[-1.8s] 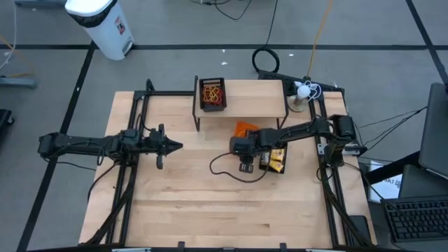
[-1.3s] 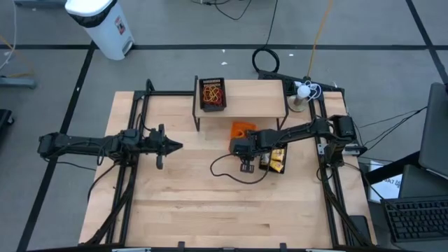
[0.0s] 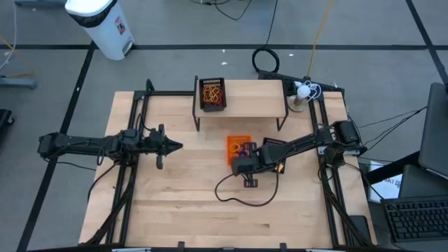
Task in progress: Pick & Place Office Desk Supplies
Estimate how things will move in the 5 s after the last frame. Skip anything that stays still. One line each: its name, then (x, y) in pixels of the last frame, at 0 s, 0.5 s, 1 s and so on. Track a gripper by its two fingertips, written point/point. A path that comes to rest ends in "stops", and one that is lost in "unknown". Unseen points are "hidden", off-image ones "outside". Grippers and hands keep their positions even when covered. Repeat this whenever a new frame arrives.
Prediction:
robot's left gripper: (183, 145)/(183, 146) (183, 145)/(183, 146) (183, 145)/(183, 146) (182, 143)/(182, 144) (172, 139)/(172, 140) stops
robot's right gripper: (242, 165)/(242, 165) (242, 167)/(242, 167) (243, 171)/(243, 171) (241, 176)/(241, 173) (240, 177)/(240, 173) (240, 177)/(240, 173) (240, 177)/(240, 173) (240, 177)/(240, 173) (239, 178)/(239, 173) (238, 180)/(237, 171) (241, 172)/(241, 169)

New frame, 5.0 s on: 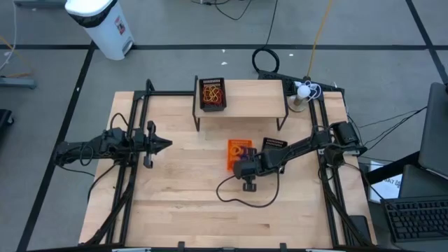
orange basket with scissors: (239, 155) (235, 165) (240, 133) (244, 101) (246, 95) stops
robot's right gripper: (241, 172)/(241, 169) (239, 181)/(239, 181) (246, 175)/(246, 175) (247, 117)/(247, 117) (246, 106)/(246, 106) (248, 110)/(248, 110) (251, 111)/(252, 105) (264, 137)/(265, 129) (275, 197)/(275, 188) (266, 180)/(267, 173) (268, 173)/(269, 165)

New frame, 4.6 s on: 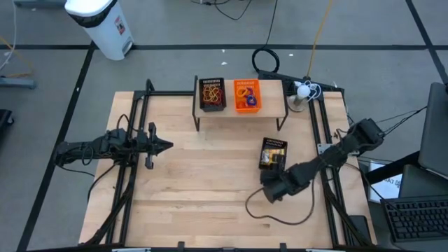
orange basket with scissors: (247, 96) (247, 96) (247, 96) (247, 96) (247, 96) (247, 96) (247, 95) (244, 95) (240, 95) stops
black basket with yellow glue bottles: (273, 155) (275, 158) (277, 160) (277, 151) (274, 126) (273, 109) (274, 99) (272, 95) stops
robot's right gripper: (266, 176)/(267, 169) (269, 174)/(270, 166) (272, 170)/(272, 170) (273, 179)/(273, 179) (275, 150)/(275, 150) (271, 116)/(271, 116) (272, 108)/(272, 108) (265, 111)/(265, 111) (264, 114)/(264, 113) (264, 115)/(265, 109) (267, 114)/(271, 105)

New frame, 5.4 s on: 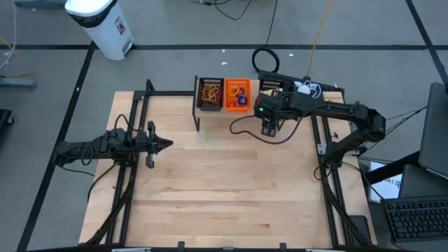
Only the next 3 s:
robot's left gripper: (173, 142)/(173, 143) (173, 142)/(173, 143) (166, 139)/(166, 139) (167, 134)/(167, 135) (175, 141)/(175, 141) stops
robot's right gripper: (264, 119)/(268, 108) (264, 118)/(268, 107) (262, 131)/(263, 124) (275, 141)/(275, 141) stops

